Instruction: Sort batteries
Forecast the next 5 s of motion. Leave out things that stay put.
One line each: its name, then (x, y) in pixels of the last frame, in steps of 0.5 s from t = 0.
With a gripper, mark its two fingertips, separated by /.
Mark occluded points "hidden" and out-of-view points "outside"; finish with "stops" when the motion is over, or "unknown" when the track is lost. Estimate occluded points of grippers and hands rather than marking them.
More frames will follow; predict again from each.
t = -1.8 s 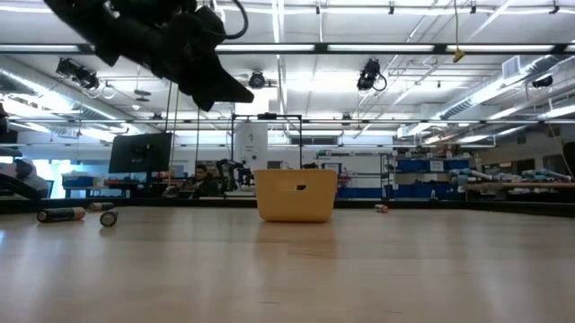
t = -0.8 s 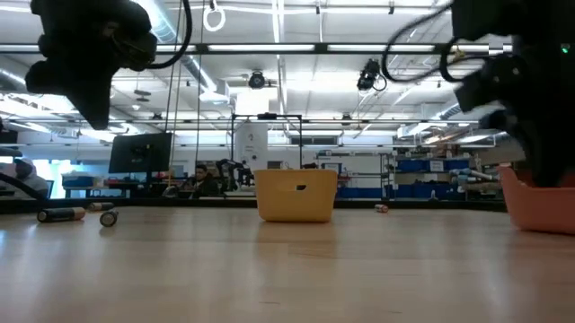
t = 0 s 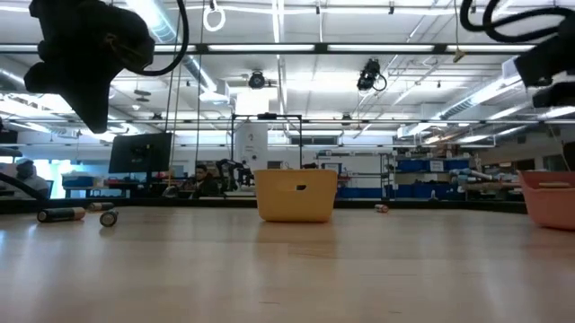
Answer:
black and copper battery: (61, 214) (61, 214) (61, 214) (61, 214) (61, 214) (62, 214) (87, 202) (148, 159) (209, 101) (270, 43) (320, 7)
robot's left gripper: (100, 133)/(100, 133) (94, 134)/(94, 134) (77, 139)/(77, 139) (53, 161)/(66, 160) (40, 211)/(60, 209) (40, 224)/(57, 222) (53, 221)/(56, 220) (146, 155)/(148, 154) (221, 107)/(223, 104) (285, 64)/(287, 60) (316, 25)/(318, 20)
robot's right gripper: outside (553, 156)/(552, 156) (478, 151)/(478, 151) (473, 150)/(473, 150) (469, 150)/(469, 150) (469, 149)/(468, 149) (469, 149)/(468, 149) (464, 131)/(463, 131) (416, 97)/(416, 97) (374, 9)/(371, 14) outside/(340, 8)

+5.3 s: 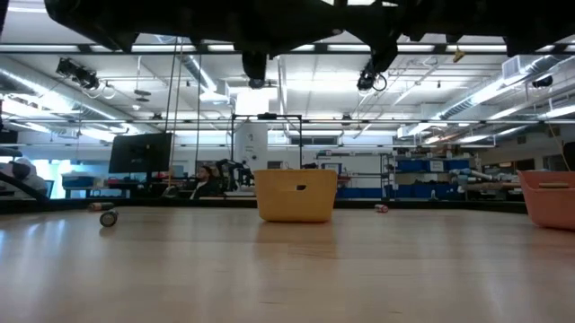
pink basket: (561, 200) (561, 200) (561, 200) (562, 200) (563, 199) (568, 196) (573, 192) stops
robot's left gripper: (341, 24)/(343, 19) (344, 24)/(346, 19) (340, 38)/(345, 30) (328, 81)/(334, 77) (330, 95)/(333, 93) (331, 111)/(331, 111) (306, 90)/(306, 90) (219, 123)/(219, 123) (179, 149)/(179, 149) (170, 157)/(170, 157) (172, 158)/(172, 158)
robot's right gripper: outside/(325, 13) outside/(327, 3) outside/(331, 1) (422, 62)/(420, 69) outside outside outside (404, 116)/(404, 117) (361, 147)/(361, 147) (366, 153)/(370, 154) (375, 158)/(382, 158)

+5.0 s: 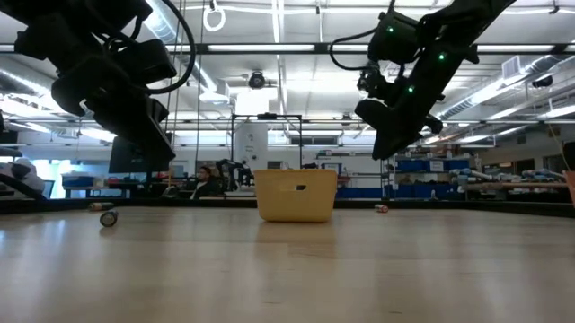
red and black battery: (381, 208) (381, 208) (381, 208) (381, 208) (381, 208) (381, 208) (370, 178) (341, 104) (323, 70) (312, 62) (301, 55)
robot's left gripper: (172, 158)/(172, 158) (176, 155)/(175, 155) (183, 156)/(183, 156) (184, 156)/(184, 156) (184, 155)/(184, 155) (184, 156)/(184, 156) (192, 149)/(192, 149) (234, 81)/(233, 81) (263, 83)/(261, 70) (286, 60)/(282, 37) (290, 49)/(285, 23)
robot's right gripper: (375, 158)/(382, 158) (375, 158)/(383, 158) (382, 167)/(390, 167) (386, 184)/(397, 186) (382, 188)/(395, 190) (383, 212)/(394, 213) (379, 203)/(383, 203) (345, 118)/(347, 121) (313, 53)/(313, 59) (308, 56)/(308, 62) (308, 56)/(308, 62)

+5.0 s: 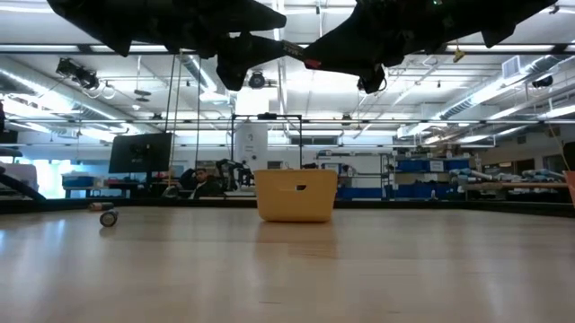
red and black battery: (301, 55) (302, 56) (303, 57) (295, 52) (193, 46) (56, 48) hidden hidden hidden hidden hidden
robot's left gripper: (290, 49)/(285, 23) (304, 53)/(301, 32) (302, 55)/(301, 47) (302, 56)/(301, 50) (242, 45)/(238, 39) outside outside outside outside outside (102, 140)/(97, 140)
robot's right gripper: (308, 56)/(308, 62) (308, 56)/(308, 62) (308, 57)/(308, 63) (307, 57)/(308, 65) (315, 22)/(318, 38) (314, 38)/(317, 50) (313, 44)/(317, 55) stops

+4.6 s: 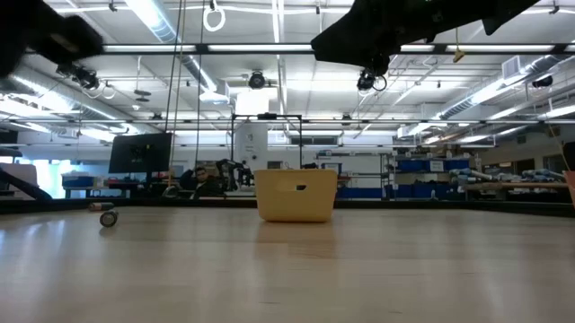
silver battery: (109, 218) (109, 218) (109, 218) (109, 218) (115, 218) (142, 218) (193, 217) (222, 215) (235, 215) (248, 214) (256, 213)
robot's left gripper: outside (98, 157)/(93, 157) (100, 209)/(92, 209) (124, 210)/(91, 212) (123, 216)/(104, 219) (121, 222)/(110, 223) (171, 192)/(168, 192) (219, 209)/(203, 213) (238, 210)/(224, 215) (241, 217)/(244, 215) (254, 215)/(261, 216)
robot's right gripper: (313, 46)/(317, 56) (314, 47)/(317, 56) (315, 51)/(318, 60) (316, 56)/(319, 64) (317, 57)/(320, 65) (318, 61)/(321, 68) (320, 62)/(322, 70) (321, 64)/(323, 71) (322, 68)/(324, 75) stops

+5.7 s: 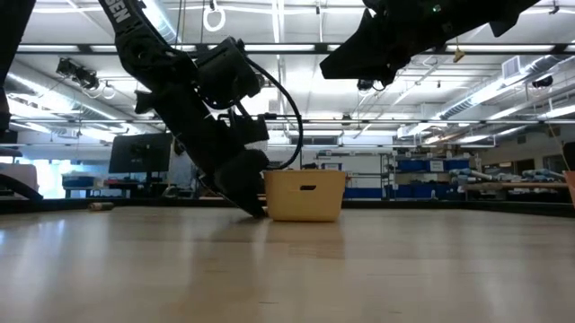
silver battery: (259, 212) (254, 211) (233, 172) (299, 136) (298, 157) (298, 177) hidden hidden hidden hidden hidden
robot's left gripper: (252, 216)/(257, 218) (237, 218)/(238, 220) (219, 173)/(219, 175) (283, 139)/(283, 139) (292, 184)/(292, 185) (291, 190)/(289, 192) (298, 163)/(297, 167) (211, 129)/(212, 129) (104, 166)/(108, 168) (98, 177)/(114, 183) (84, 200)/(102, 206)
robot's right gripper: (323, 68)/(325, 74) (323, 68)/(325, 74) (323, 69)/(325, 76) (352, 70)/(355, 74) (361, 75)/(363, 78) (362, 76)/(364, 80) (363, 77)/(364, 80) (365, 81)/(367, 84) (361, 75)/(363, 78) stops

